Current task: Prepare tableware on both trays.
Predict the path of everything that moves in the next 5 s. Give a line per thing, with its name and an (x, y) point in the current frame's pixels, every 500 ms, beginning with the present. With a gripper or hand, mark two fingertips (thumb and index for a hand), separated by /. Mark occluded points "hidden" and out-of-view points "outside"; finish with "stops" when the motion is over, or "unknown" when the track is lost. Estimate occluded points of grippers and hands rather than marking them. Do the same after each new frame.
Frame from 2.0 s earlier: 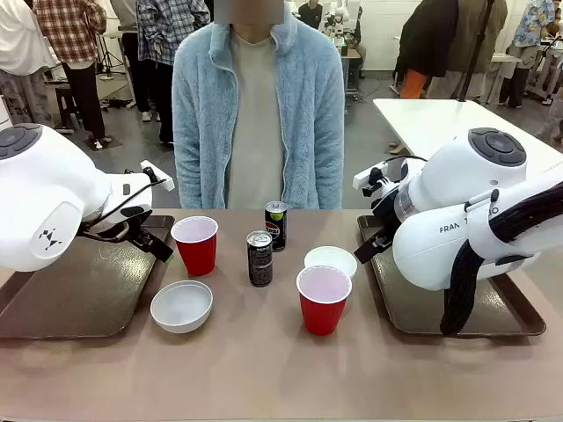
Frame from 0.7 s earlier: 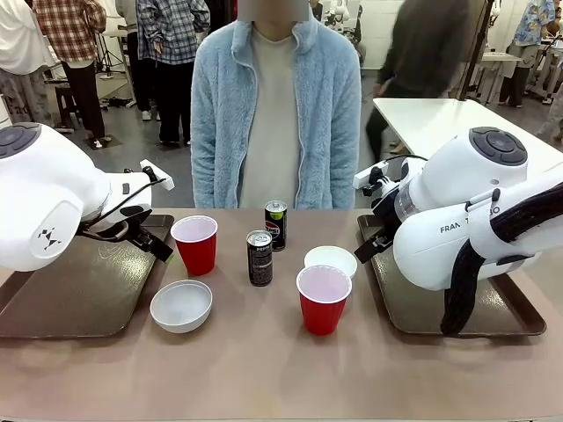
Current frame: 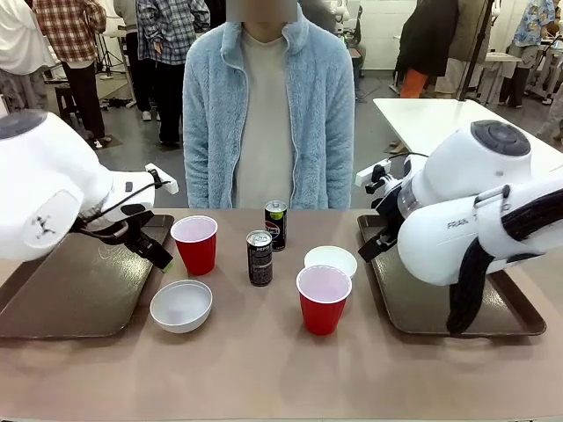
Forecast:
black Pepsi can: (259, 258) (259, 258) (259, 258) (259, 258) (259, 258) (259, 258) (259, 258) (260, 256) (262, 250) (265, 232) (295, 142)
hand on the right: outside outside outside outside outside outside outside (301, 192)/(300, 203) (276, 215)/(276, 230) (259, 222)/(259, 239) (284, 137)/(288, 147)
robot's left gripper: (167, 266)/(139, 247) (125, 283)/(96, 258) (121, 289)/(91, 265) (56, 236)/(47, 239) outside outside outside outside outside outside (89, 284)/(56, 264)
robot's right gripper: (393, 238)/(363, 257) (436, 252)/(400, 274) (441, 265)/(404, 288) (489, 244)/(460, 237) outside/(556, 252) outside outside stops

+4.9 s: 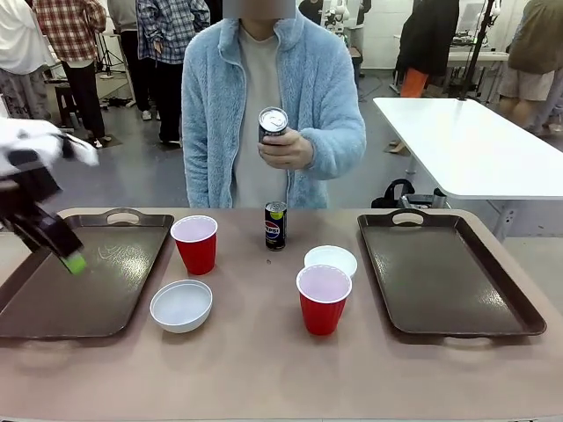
black Pepsi can: (273, 134) (383, 171) (434, 211) (454, 227) stops
red plastic cup: (195, 244) (195, 244) (195, 244) (195, 244) (195, 244) (195, 244) (195, 244) (195, 244) (191, 238) (145, 216) (80, 233)
white bowl: (181, 306) (181, 306) (181, 306) (181, 306) (181, 306) (181, 306) (181, 306) (182, 308) (143, 295) (70, 270) (57, 281)
hand on the left: outside outside outside outside outside outside (217, 187)/(214, 197) (223, 232)/(177, 253) (212, 232)/(174, 251) (168, 216)/(129, 223) (106, 236)/(72, 234)
hand on the right: (263, 131)/(263, 140) (369, 163)/(387, 177) (418, 210)/(448, 209) outside outside outside outside outside outside outside outside
robot's left gripper: (75, 267)/(42, 249) (103, 302)/(70, 281) (99, 293)/(65, 273) (108, 289)/(73, 269) (183, 271)/(146, 259) (180, 300)/(153, 287) (182, 300)/(161, 287) (165, 301)/(160, 298) (128, 286)/(126, 285) (38, 260)/(37, 260) (30, 279)/(28, 278)

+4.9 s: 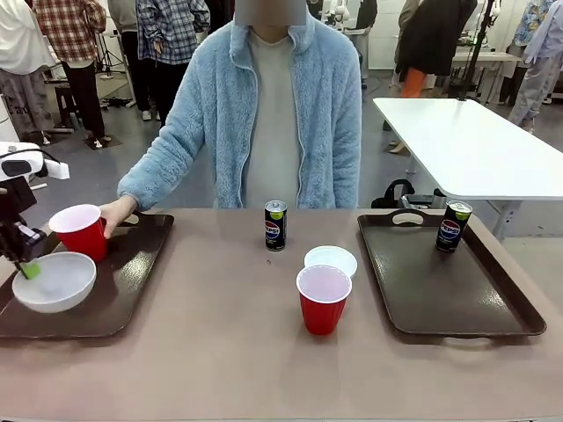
red plastic cup: (324, 299) (324, 299) (324, 299) (324, 299) (324, 299) (324, 299) (324, 299) (324, 299) (324, 299) (323, 299) (288, 197)
white bowl: (55, 281) (67, 280) (80, 279) (93, 280) (96, 287) (99, 290) stops
hand on the right: outside outside outside outside outside outside outside (326, 183)/(325, 191) (324, 211)/(347, 220) (309, 266)/(351, 285) (278, 196)/(302, 218)
robot's left gripper: (34, 273)/(32, 272) (19, 282)/(18, 282) (31, 279)/(29, 278) (72, 279)/(71, 279) (75, 282)/(74, 282) (94, 284)/(59, 282) (78, 288)/(52, 284) (54, 269)/(17, 260) (53, 268)/(16, 260) (20, 250)/(3, 253) outside
robot's right gripper: outside outside outside outside outside outside outside outside outside outside (509, 266)/(474, 263)

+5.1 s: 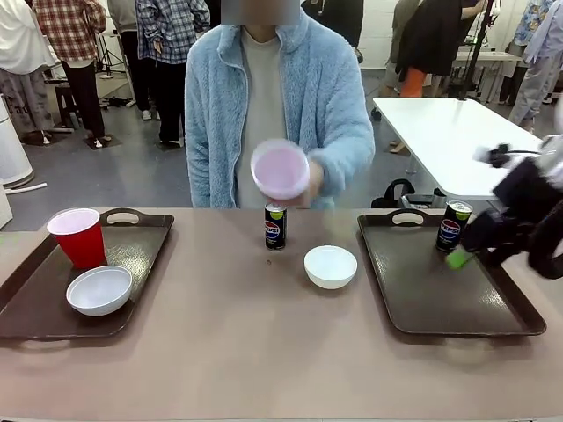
red plastic cup: (280, 171) (263, 104) (350, 183) (448, 241) (488, 263) stops
hand on the right: (271, 176)/(289, 198) (252, 112)/(256, 122) (339, 178)/(364, 193) (430, 239)/(457, 231) (425, 240)/(445, 234) outside outside outside outside outside outside
robot's right gripper: (490, 266)/(454, 265) (431, 272)/(395, 276) (442, 270)/(406, 273) (524, 295)/(488, 305) (531, 289)/(494, 298) (488, 278)/(451, 286) (422, 276)/(384, 285) (410, 271)/(372, 279) (401, 264)/(364, 275) (375, 255)/(340, 269) (360, 242)/(326, 254)

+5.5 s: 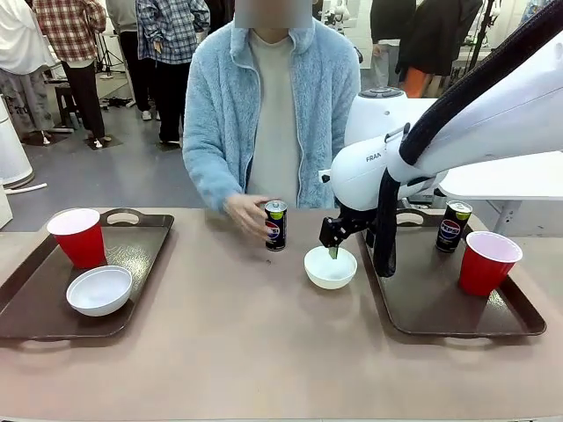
black Pepsi can: (275, 226) (274, 222) (254, 177) (204, 166) (146, 204) (138, 217) (133, 225) stops
hand on the left: (274, 200)/(271, 230) (283, 213)/(280, 229) (265, 173)/(264, 184) (216, 162)/(206, 170) (159, 192)/(140, 197) (148, 187)/(138, 190) outside outside outside outside outside
robot's right gripper: (368, 245)/(333, 255) (385, 259)/(350, 275) (434, 262)/(398, 283) (434, 261)/(398, 281) (434, 260)/(398, 281) (403, 225)/(366, 236) (379, 214)/(345, 220) (368, 224)/(335, 233) (356, 247)/(325, 258) (352, 254)/(330, 262) (347, 261)/(342, 264)

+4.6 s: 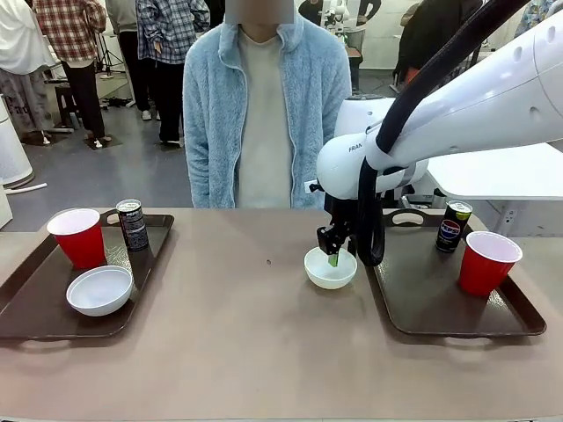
white bowl: (331, 267) (327, 267) (361, 274) (394, 280) (420, 287) (413, 292) stops
robot's right gripper: (348, 258)/(335, 263) (345, 261)/(342, 262) (351, 247)/(349, 248) (423, 267)/(422, 267) (440, 286)/(439, 286) (441, 291)/(419, 292) (443, 281)/(409, 283) (459, 262)/(419, 267) (475, 253)/(429, 260) (471, 257)/(426, 263) (464, 256)/(422, 254)

